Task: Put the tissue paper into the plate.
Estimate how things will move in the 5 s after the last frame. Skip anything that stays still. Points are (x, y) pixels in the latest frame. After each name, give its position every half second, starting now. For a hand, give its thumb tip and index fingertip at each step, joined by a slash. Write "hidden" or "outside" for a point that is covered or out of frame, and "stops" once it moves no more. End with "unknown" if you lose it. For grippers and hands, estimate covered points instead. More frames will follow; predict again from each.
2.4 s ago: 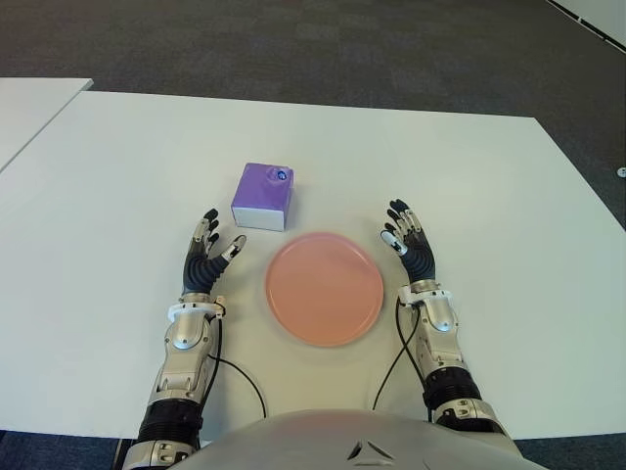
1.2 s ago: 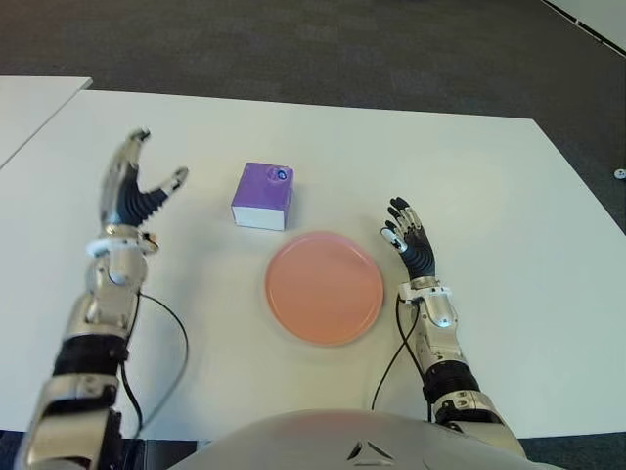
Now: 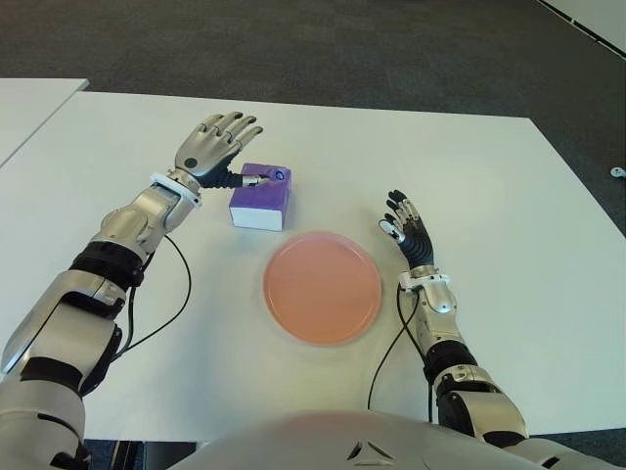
left robot hand: (268, 179)/(261, 129) (274, 205)/(276, 162) (272, 215)/(278, 176) (262, 214)/(267, 176) (257, 209)/(262, 169) (259, 206)/(265, 161) (263, 207)/(271, 161) (267, 212)/(278, 167) (270, 219)/(282, 175) (269, 216)/(274, 175) (266, 215)/(271, 174)

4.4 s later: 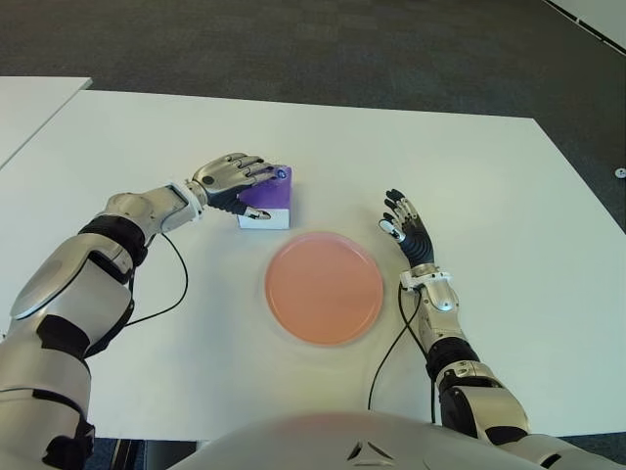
left robot hand: (269, 216)/(275, 175) (266, 215)/(271, 174) (264, 215)/(268, 174) (265, 217)/(268, 175) (267, 220)/(271, 176) (269, 221)/(273, 178) (271, 222)/(275, 179) (271, 227)/(275, 181) stops

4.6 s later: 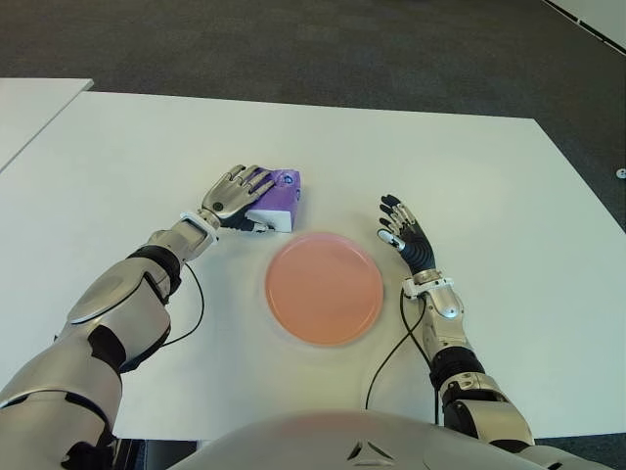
purple tissue pack: (274, 200) (273, 200) (273, 201) (273, 201) (273, 199) (245, 143) (251, 92) (303, 166) (320, 234) (323, 281) (318, 279)
left robot hand: (273, 228)/(273, 183) (274, 227)/(271, 183) (274, 226)/(270, 182) (276, 224)/(268, 182) (278, 220)/(265, 179) (256, 167)/(232, 122) (267, 125)/(235, 67) (305, 197)/(296, 137) (315, 260)/(323, 205) (315, 303)/(334, 254) (310, 301)/(333, 255)
right robot hand: (379, 231)/(386, 196) (381, 233)/(388, 197) (383, 234)/(389, 198) (386, 234)/(390, 199) (389, 231)/(395, 197) stops

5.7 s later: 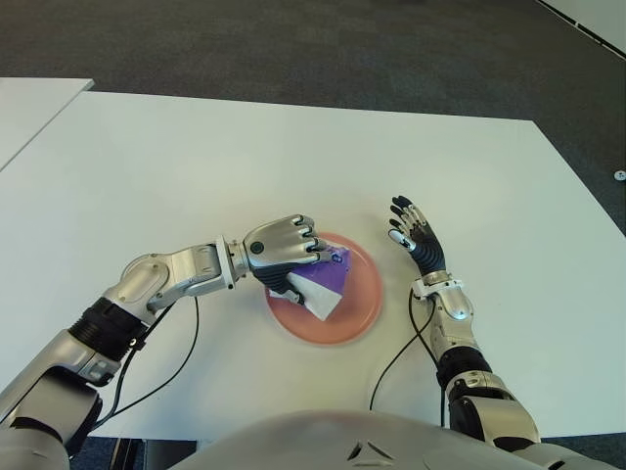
left robot hand: (303, 301)/(331, 258) (303, 312)/(332, 261) (302, 322)/(334, 263) (295, 303)/(333, 235) (272, 222)/(302, 143) (201, 169)/(222, 119) (194, 197)/(195, 174) (201, 202)/(195, 185) (212, 200)/(201, 184) (221, 201)/(210, 183) (230, 203)/(221, 180)

